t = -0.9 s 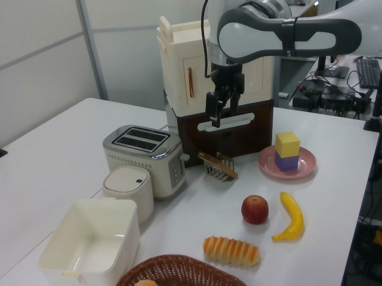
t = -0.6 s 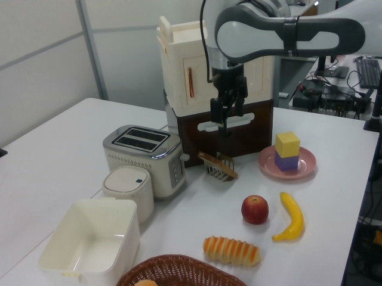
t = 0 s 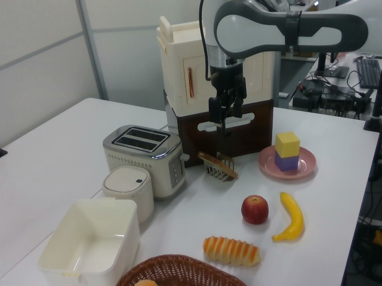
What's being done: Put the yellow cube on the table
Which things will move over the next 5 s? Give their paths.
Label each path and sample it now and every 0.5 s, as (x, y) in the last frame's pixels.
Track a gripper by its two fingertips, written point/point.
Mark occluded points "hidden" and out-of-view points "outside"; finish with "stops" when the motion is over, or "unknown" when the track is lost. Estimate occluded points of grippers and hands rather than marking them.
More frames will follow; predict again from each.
gripper: (238, 117)/(222, 133) (249, 107)/(230, 120) (276, 100)/(252, 108) (282, 105)/(255, 107) (300, 112)/(274, 114) (305, 116)/(278, 118) (300, 123)/(274, 126) (298, 128)/(272, 131) (297, 134)/(272, 138) (298, 137)/(274, 141) (294, 139)/(280, 142)

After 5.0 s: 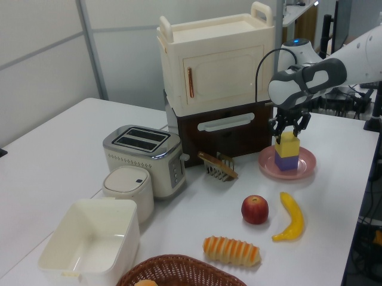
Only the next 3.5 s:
yellow cube: (287, 145) (269, 143) (237, 159) (229, 173) (214, 187) (203, 212) (202, 216) (202, 216)
gripper: (294, 139)/(280, 142) (277, 138)/(263, 141) (244, 154)/(229, 157) (235, 167)/(221, 172) (220, 179)/(206, 186) (225, 175)/(202, 186) (240, 147)/(220, 163) (248, 106)/(227, 117)

